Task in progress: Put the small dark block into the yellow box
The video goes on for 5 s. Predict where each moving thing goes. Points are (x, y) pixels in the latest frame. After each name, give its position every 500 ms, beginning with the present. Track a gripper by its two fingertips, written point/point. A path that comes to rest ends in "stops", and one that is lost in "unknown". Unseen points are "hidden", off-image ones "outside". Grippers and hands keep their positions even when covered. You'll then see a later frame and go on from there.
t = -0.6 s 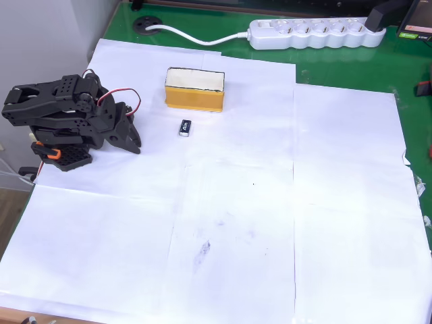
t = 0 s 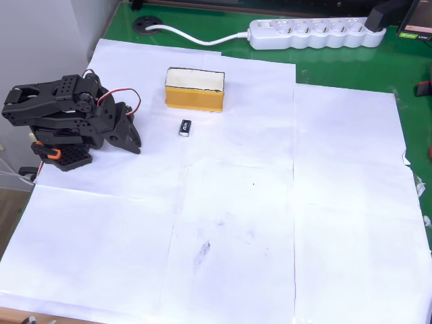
black robot gripper: (139, 153)/(140, 146) (138, 156)/(140, 150) (137, 159)/(139, 153) (138, 154)/(142, 145) (147, 131)/(157, 120) (161, 117)/(188, 107) (165, 114)/(195, 113) (170, 115)/(198, 115) (174, 119)/(202, 120) (174, 125)/(200, 126) (175, 129)/(195, 129)

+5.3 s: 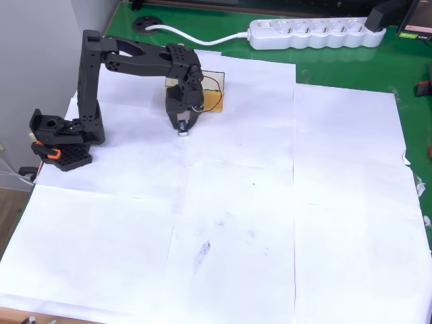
small dark block: (183, 128) (182, 130) (188, 119) (203, 80) (198, 51) (197, 65) hidden hidden hidden hidden hidden
black robot gripper: (175, 129)/(188, 129) (175, 132)/(187, 132) (182, 122)/(194, 120) (198, 84)/(209, 78) (192, 57)/(202, 49) (191, 71)/(198, 62) (193, 76)/(199, 61) (197, 73)/(202, 48) (185, 99)/(186, 70) (164, 137)/(166, 113) (148, 151)/(150, 137)

